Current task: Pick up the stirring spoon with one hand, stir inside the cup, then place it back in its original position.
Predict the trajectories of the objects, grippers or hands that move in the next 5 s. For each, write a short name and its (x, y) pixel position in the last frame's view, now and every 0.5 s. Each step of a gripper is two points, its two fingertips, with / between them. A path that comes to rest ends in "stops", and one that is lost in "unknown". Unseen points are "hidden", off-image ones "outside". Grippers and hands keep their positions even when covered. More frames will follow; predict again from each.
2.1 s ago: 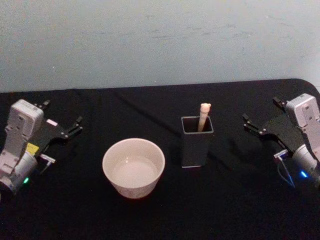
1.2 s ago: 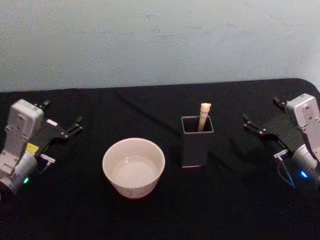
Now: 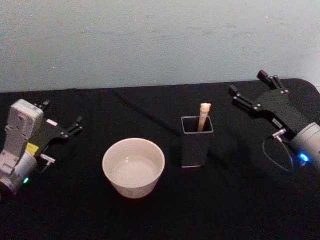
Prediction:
metal spoon with beige handle: (199, 131) (199, 131) (199, 131) (199, 131) (199, 131) (199, 131) (200, 130) (201, 130) (201, 130) (201, 126) (202, 113)
robot's right gripper: (233, 88)/(261, 74) (212, 106)/(237, 89) (200, 116)/(224, 99) (196, 116)/(219, 99) (194, 116)/(218, 99) (194, 116)/(218, 100) (197, 113)/(214, 101) (203, 109)/(210, 105) (204, 109)/(209, 106) (202, 108)/(208, 104) (207, 90)/(213, 87)

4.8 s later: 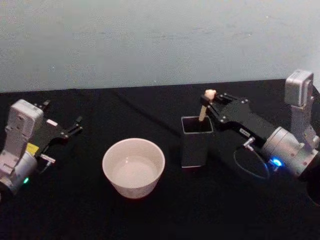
metal spoon with beige handle: (202, 119) (204, 103) (193, 98) (182, 94) (165, 110) (151, 129) (147, 140) (146, 149) (144, 154) (137, 156) (128, 155)
robot's right gripper: (205, 97)/(211, 93) (211, 79)/(217, 76) (214, 62)/(219, 58) (192, 65)/(197, 60) (165, 88)/(170, 83) (151, 109)/(155, 102) (145, 120)/(149, 114) (143, 130)/(147, 124) (141, 136)/(144, 130) (133, 138)/(137, 131) (123, 136)/(126, 129)

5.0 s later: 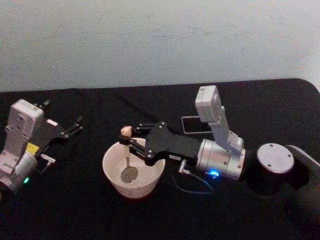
metal spoon with beige handle: (128, 155) (126, 142) (138, 140) (134, 150) (129, 160) (121, 153) (128, 143) (139, 143) (135, 151) (123, 150) (133, 147)
robot's right gripper: (123, 136)/(126, 129) (121, 122)/(125, 116) (134, 120)/(138, 115) (135, 131)/(139, 124) (124, 142)/(127, 135) (112, 135)/(116, 128) (122, 122)/(126, 116) (135, 124)/(138, 118) (130, 135)/(133, 128) (117, 132)/(121, 126) (124, 126)/(127, 120)

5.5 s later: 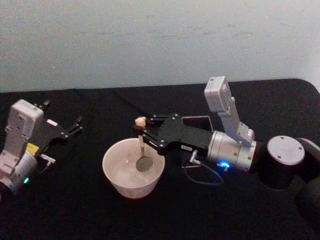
metal spoon with beige handle: (142, 145) (141, 157) (127, 155) (134, 144) (141, 133) (152, 118) (165, 100) (178, 82) (187, 89) (196, 96) (203, 104)
robot's right gripper: (137, 126)/(141, 120) (135, 139)/(139, 132) (121, 137)/(124, 131) (125, 125)/(129, 119) (137, 119)/(141, 113) (145, 95)/(149, 89) (158, 71)/(162, 66) (181, 59)/(186, 53) (203, 60)/(208, 55) (209, 69)/(214, 65) (205, 80)/(210, 76)

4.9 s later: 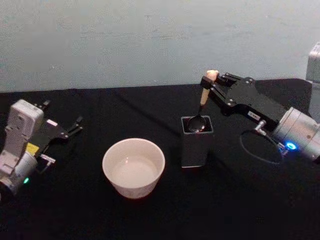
metal spoon with beige handle: (203, 102) (201, 112) (199, 123) (197, 133) (197, 133) (198, 134) (197, 134) (193, 132) stops
robot's right gripper: (206, 79)/(211, 74) (202, 90)/(207, 86) (198, 107)/(202, 103) (196, 114)/(201, 110) (198, 115)/(203, 111) (198, 115)/(203, 111) (198, 114)/(203, 111) (194, 117)/(205, 107) (189, 121)/(210, 104) (195, 107)/(218, 89) (232, 87)/(265, 77)

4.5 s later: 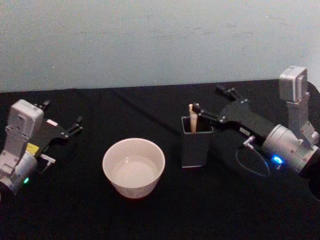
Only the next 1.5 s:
robot's right gripper: (195, 107)/(218, 89) (232, 87)/(265, 77) (234, 122)/(264, 113) (234, 123)/(263, 114)

